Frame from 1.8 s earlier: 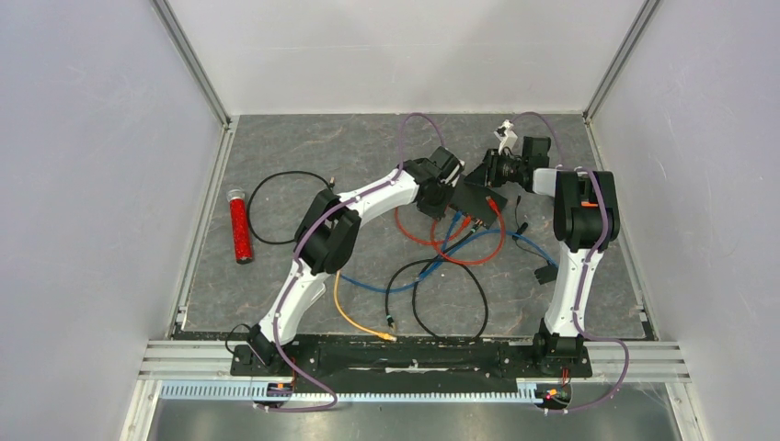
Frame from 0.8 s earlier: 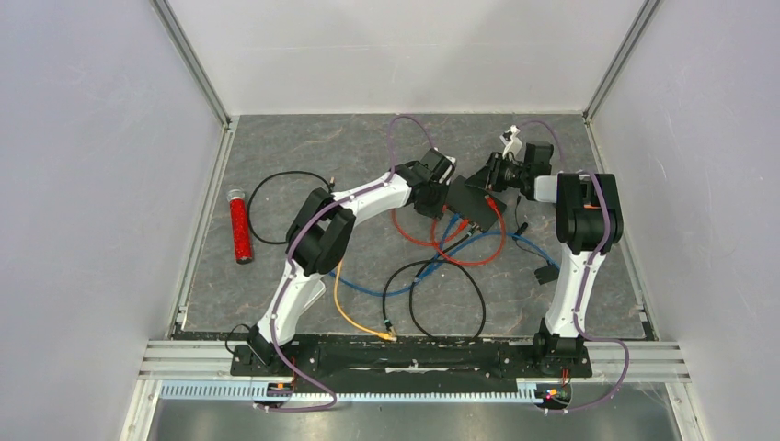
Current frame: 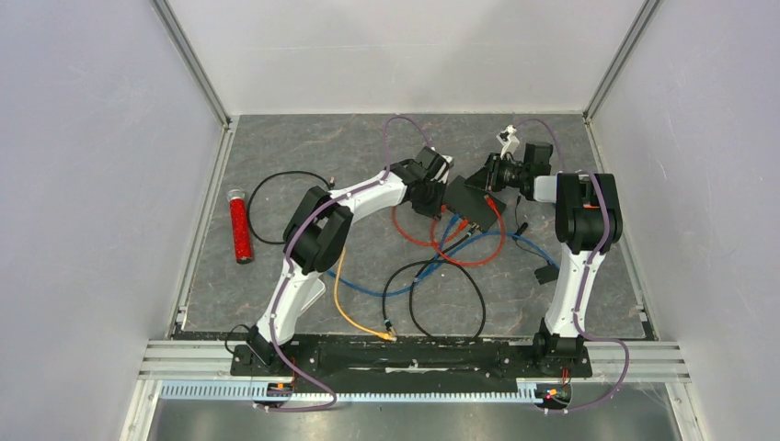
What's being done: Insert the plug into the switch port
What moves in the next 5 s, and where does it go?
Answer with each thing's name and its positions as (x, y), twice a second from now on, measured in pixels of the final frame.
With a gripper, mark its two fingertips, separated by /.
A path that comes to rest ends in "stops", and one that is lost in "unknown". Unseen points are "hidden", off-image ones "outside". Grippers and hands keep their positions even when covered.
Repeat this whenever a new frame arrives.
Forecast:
red ethernet cable: (452, 234) (451, 235) (449, 235) (445, 235) (444, 235) (441, 237) stops
robot's left gripper: (439, 218)/(440, 218) (436, 216)/(441, 218) (430, 212)/(436, 214) (433, 214)/(433, 214) (432, 215)/(432, 215) (426, 219)/(426, 219) (427, 218)/(427, 218) (427, 218)/(427, 218) (429, 219)/(429, 219) (422, 217)/(428, 218) (421, 216)/(427, 218)

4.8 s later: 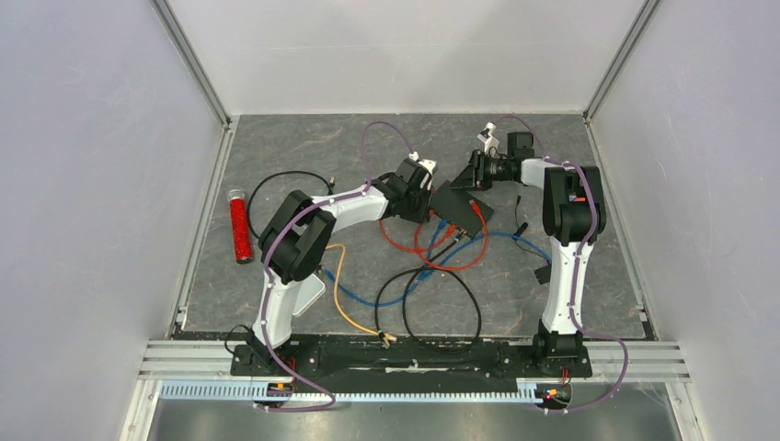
black network switch: (462, 210) (462, 210) (462, 210) (466, 203) (467, 201) (467, 201) (470, 194) (478, 175) (496, 158) stops
red ethernet cable: (436, 236) (436, 236) (437, 236) (442, 230) (443, 227) (442, 225) (444, 215) (451, 192) (467, 172) stops
blue ethernet cable: (395, 284) (395, 284) (395, 284) (399, 277) (400, 275) (400, 275) (401, 266) (405, 239) (421, 209) stops
coiled black cable: (430, 295) (430, 295) (430, 295) (432, 291) (433, 290) (433, 290) (434, 280) (437, 253) (442, 227) stops
robot's left gripper: (421, 217)/(427, 218) (425, 218)/(425, 218) (427, 219)/(427, 219) (428, 215)/(431, 215) (417, 190)/(431, 193) (361, 181)/(386, 187) (333, 206)/(359, 216) (330, 204)/(356, 214) (324, 203)/(351, 213) (321, 210)/(351, 219) (295, 248)/(323, 239)
robot's right gripper: (451, 187)/(456, 189) (452, 188)/(455, 189) (453, 193)/(455, 192) (452, 184)/(459, 185) (462, 176)/(485, 174) (443, 198)/(466, 181) (448, 206)/(470, 189) (459, 183)/(482, 168) (479, 146)/(505, 134) (475, 148)/(512, 137) (463, 194)/(496, 185)

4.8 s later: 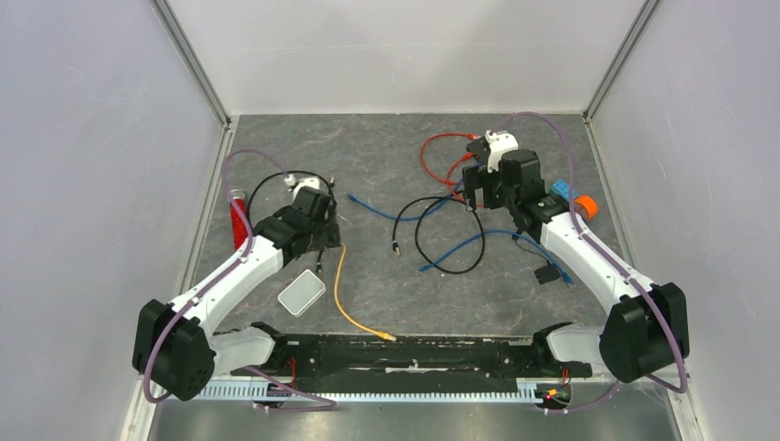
small white switch: (301, 292) (301, 292) (305, 291) (335, 276) (352, 266) stops
yellow ethernet cable: (340, 296) (340, 296) (341, 296) (345, 294) (343, 294) (344, 293) (346, 292) (348, 284) (364, 243) (413, 202) (437, 209)
robot's left gripper: (304, 241)/(332, 237) (268, 277)/(293, 254) (279, 302)/(300, 277) (314, 283)/(334, 259) (321, 262)/(345, 241) (299, 260)/(329, 248) (273, 249)/(307, 237) (268, 245)/(303, 236) (298, 246)/(326, 242) (323, 217)/(346, 212) (342, 212)/(361, 202)
robot's right gripper: (465, 194)/(499, 185) (455, 201)/(487, 191) (451, 203)/(482, 192) (444, 206)/(473, 195) (434, 242)/(460, 224) (408, 276)/(426, 250) (360, 275)/(378, 269) (333, 264)/(353, 264) (346, 225)/(347, 225) (404, 216)/(404, 215) (427, 228)/(427, 227)

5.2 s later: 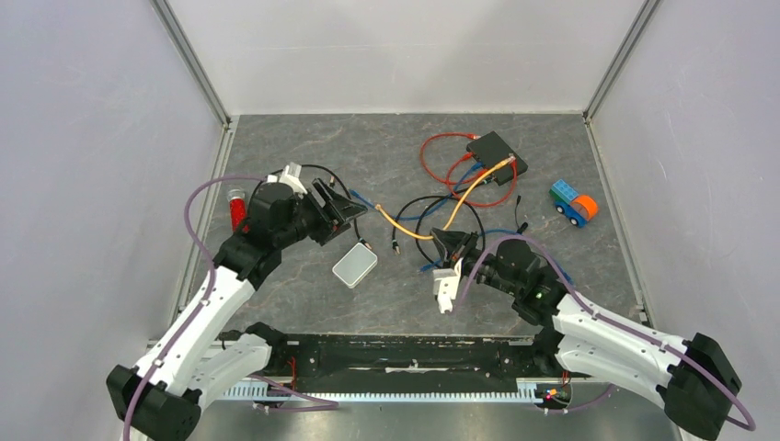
yellow ethernet cable: (444, 211) (445, 211) (446, 209) (443, 211) (440, 214) (440, 215) (435, 223) (435, 226) (427, 230) (412, 235) (400, 239)
robot's left gripper: (349, 222)/(364, 207) (357, 215)/(369, 199) (369, 209)/(367, 188) (370, 206)/(365, 184) (370, 208)/(364, 186) (370, 212)/(364, 193) (372, 217)/(366, 194) (370, 215)/(367, 201) (369, 208)/(369, 208) (368, 207)/(368, 207) (363, 210)/(363, 210)
robot's right gripper: (429, 232)/(429, 232) (432, 233)/(432, 232) (432, 231)/(432, 231) (428, 233)/(428, 233) (424, 235)/(424, 234) (424, 234)/(424, 234) (420, 243)/(420, 243) (418, 245)/(418, 244) (423, 256)/(423, 256) (407, 246)/(418, 229) (379, 232)/(390, 221)

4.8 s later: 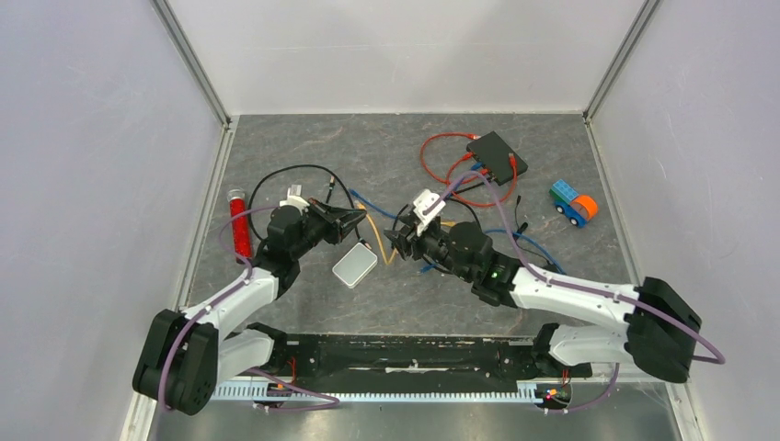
yellow ethernet cable: (401, 239) (397, 239) (398, 239) (402, 239) (412, 243) (422, 246) (429, 249) (428, 249) (427, 250) (426, 251) (417, 249)
robot's left gripper: (364, 211)/(364, 211) (363, 212)/(363, 212) (363, 216)/(363, 216) (360, 218)/(360, 218) (341, 237)/(355, 220) (325, 249)/(344, 236) (328, 258)/(346, 246) (333, 268)/(349, 255) (336, 268)/(349, 256) (335, 263)/(347, 253) (337, 272)/(348, 262)
robot's right gripper: (385, 230)/(397, 217) (374, 227)/(381, 222) (364, 222)/(369, 218) (365, 220)/(366, 220) (402, 224)/(402, 224) (406, 270)/(406, 269) (401, 283)/(402, 283) (390, 280)/(391, 280) (387, 279)/(387, 279) (384, 288)/(384, 287) (380, 289)/(380, 289)

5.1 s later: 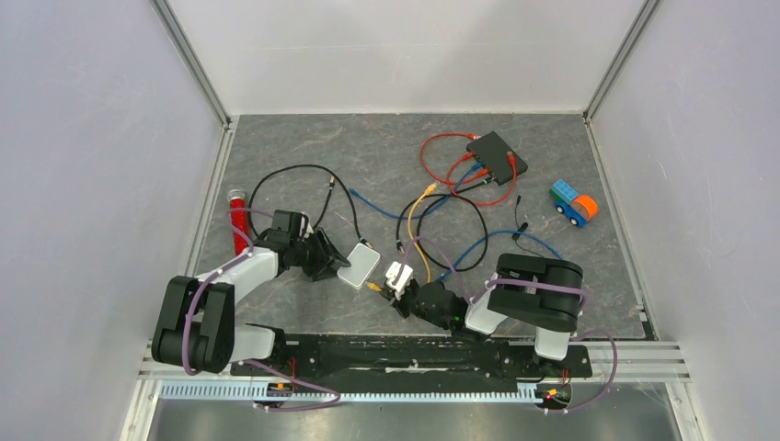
robot's left gripper: (338, 272)/(348, 263) (339, 274)/(348, 266) (342, 278)/(350, 271) (334, 251)/(344, 244) (337, 258)/(346, 251) (342, 265)/(350, 259) (343, 269)/(350, 264) (347, 266)/(353, 262) stops

